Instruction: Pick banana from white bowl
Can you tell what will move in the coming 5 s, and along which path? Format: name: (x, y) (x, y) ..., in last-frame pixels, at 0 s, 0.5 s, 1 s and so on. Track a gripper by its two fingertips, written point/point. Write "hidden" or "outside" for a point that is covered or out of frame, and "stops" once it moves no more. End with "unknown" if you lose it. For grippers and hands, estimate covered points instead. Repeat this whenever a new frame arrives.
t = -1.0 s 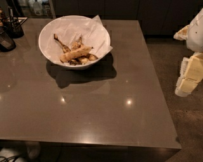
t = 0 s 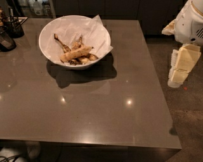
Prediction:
robot gripper: (173, 86)/(163, 32) (165, 81)/(152, 32) (152, 71)/(141, 26) (136, 60)/(126, 20) (125, 56)/(115, 18) (114, 53)/(104, 17) (105, 52)/(96, 17) (98, 53)/(90, 20) (90, 55)/(83, 25) (89, 57)/(84, 28) (87, 57)/(82, 32)

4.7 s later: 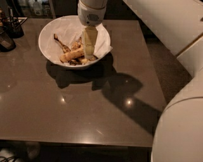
spotted yellow banana: (76, 54) (76, 54) (76, 54) (76, 54) (76, 54) (76, 54) (76, 54) (75, 53) (77, 50) (80, 47) (84, 42)
robot gripper: (88, 58)/(83, 29) (87, 57)/(82, 33) (85, 57)/(81, 37) (83, 58)/(79, 40) (82, 59)/(78, 44) (81, 59)/(78, 46) (80, 59)/(77, 47) (79, 58)/(76, 48) (81, 56)/(79, 45) (85, 53)/(82, 41) (89, 49)/(86, 36)

